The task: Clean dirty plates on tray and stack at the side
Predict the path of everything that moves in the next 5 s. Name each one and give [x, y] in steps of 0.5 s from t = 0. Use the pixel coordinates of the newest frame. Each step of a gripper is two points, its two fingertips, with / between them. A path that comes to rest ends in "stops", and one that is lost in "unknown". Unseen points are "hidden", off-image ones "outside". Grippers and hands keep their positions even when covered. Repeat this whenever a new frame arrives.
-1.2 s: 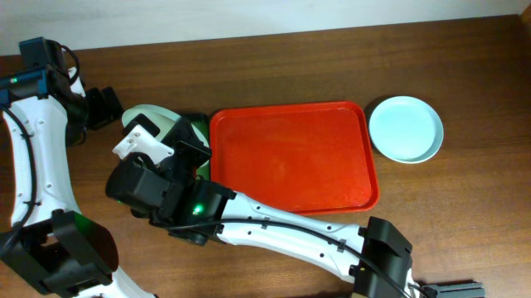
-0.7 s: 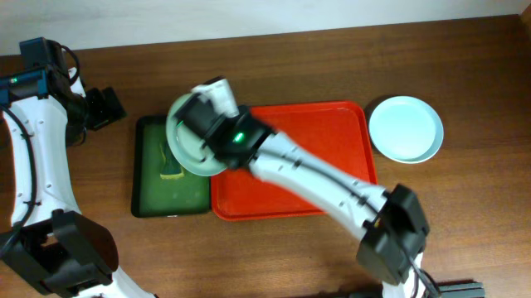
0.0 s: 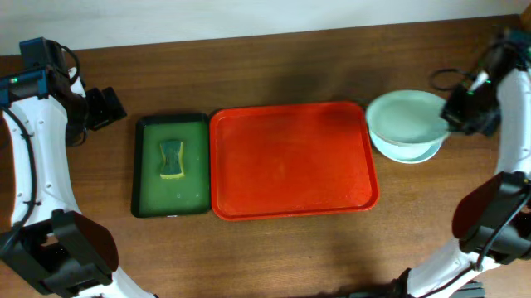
pale green plate: [408, 118] [410, 132] [408, 130] stops
robot's right gripper: [451, 130]/[451, 131] [442, 135]/[452, 142] [399, 138]/[434, 153] [395, 137]/[431, 151] [428, 111]/[474, 124] [420, 194]/[482, 184] [415, 266]/[474, 247] [412, 189]/[478, 168] [381, 170]/[433, 155] [355, 180]/[397, 169] [355, 181]/[397, 168]

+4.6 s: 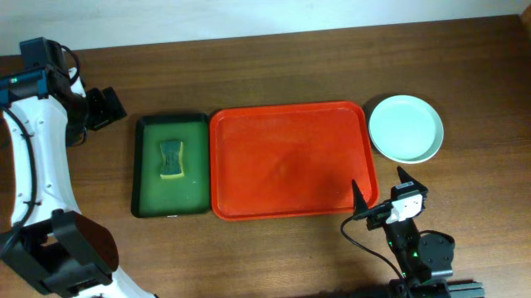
robot's left gripper: [82, 135]/[121, 115] [82, 135]/[121, 115] [82, 135]/[121, 115] [54, 123]/[100, 99] [19, 174]/[79, 144] [37, 208]/[102, 184] [36, 188]/[104, 180] [93, 188]/[146, 186] [131, 198]/[174, 194] stops

